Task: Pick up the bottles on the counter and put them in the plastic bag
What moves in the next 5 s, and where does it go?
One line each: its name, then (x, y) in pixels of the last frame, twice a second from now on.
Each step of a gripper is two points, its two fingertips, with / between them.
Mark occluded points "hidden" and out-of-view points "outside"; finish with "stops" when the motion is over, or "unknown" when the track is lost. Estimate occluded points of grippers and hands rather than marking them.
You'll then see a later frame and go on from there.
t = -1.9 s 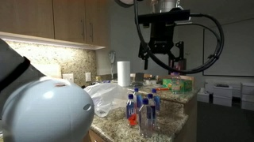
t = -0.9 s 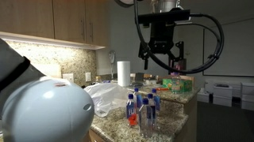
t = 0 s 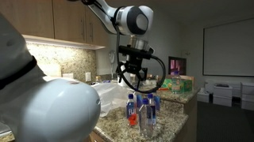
Fiji water bottle: (131, 111) (131, 111) (131, 111) (131, 111) (131, 111) (127, 108) (121, 101) (116, 98) (117, 101) (123, 96) (119, 94)
gripper: (137, 88)/(121, 83) (133, 94)/(118, 92) (140, 94)/(125, 93) (139, 100)/(125, 100) (135, 98)/(128, 98) (132, 98)/(127, 97) (130, 90)/(125, 89) (123, 90)/(119, 87) (123, 95)/(119, 92) (130, 89)/(127, 87) (123, 93)/(121, 90)

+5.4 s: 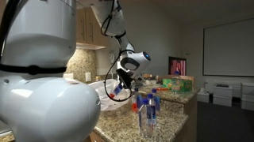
Fiji water bottle: (115, 93) (109, 93) (103, 99) hidden hidden hidden hidden hidden hidden hidden hidden
gripper: (121, 89)/(119, 86) (114, 91)/(113, 87) (109, 92)/(107, 88) (114, 93)/(108, 85) (122, 90)/(115, 83) (129, 82)/(119, 79) (136, 80)/(124, 80) (140, 93)/(128, 94) (141, 93)/(130, 94) (141, 91)/(132, 92) (140, 90)/(137, 91)

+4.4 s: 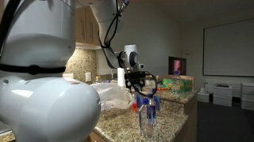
Fiji water bottle: (137, 101) (137, 101) (137, 101) (137, 101) (137, 101) (137, 99) (135, 93) (133, 87) (128, 89) (121, 94) (119, 95)
gripper: (141, 91)/(131, 92) (140, 90)/(136, 91) (142, 90)/(136, 91) (143, 90)/(133, 91) (141, 93)/(133, 93) (139, 91)/(135, 92) (135, 91)/(131, 90) (142, 78)/(137, 77) (132, 79)/(128, 77) (127, 91)/(124, 89) (127, 91)/(125, 88)

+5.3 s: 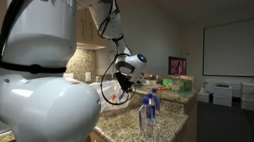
Fiji water bottle: (119, 95) (110, 98) (105, 98) (108, 101) (110, 103) stops
gripper: (124, 92)/(122, 89) (116, 96)/(115, 92) (113, 99)/(112, 93) (116, 101)/(113, 92) (120, 98)/(115, 90) (132, 90)/(122, 85) (144, 79)/(131, 77) (161, 79)/(147, 79) (163, 82)/(147, 81) (157, 93)/(141, 90) (155, 95)/(141, 94)

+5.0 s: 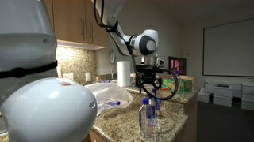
Fiji water bottle: (150, 111) (148, 111) (147, 110) (142, 98) (125, 92) (111, 98) (104, 104) (107, 99) (109, 96) (105, 99) (102, 102)
gripper: (155, 95)/(141, 94) (150, 97)/(143, 96) (150, 97)/(144, 96) (148, 86)/(143, 84) (134, 81)/(130, 78) (121, 89)/(118, 86) (115, 97)/(112, 94) (118, 93)/(116, 89) (118, 91)/(117, 88) (110, 96)/(109, 93) (107, 99)/(106, 95)

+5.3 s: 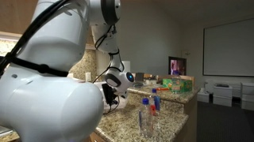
Fiji water bottle: (154, 103) (154, 103) (154, 103) (154, 103) (154, 103) (154, 103) (154, 103) (154, 103) (146, 92) (134, 86) (118, 92)
gripper: (108, 103)/(106, 96) (114, 103)/(110, 94) (124, 93)/(116, 86) (143, 85)/(131, 82) (157, 85)/(144, 86) (160, 89)/(148, 90) (158, 92)/(150, 92) (156, 92)/(152, 92) (153, 85)/(149, 84) (142, 73)/(138, 71) (127, 88)/(123, 85)

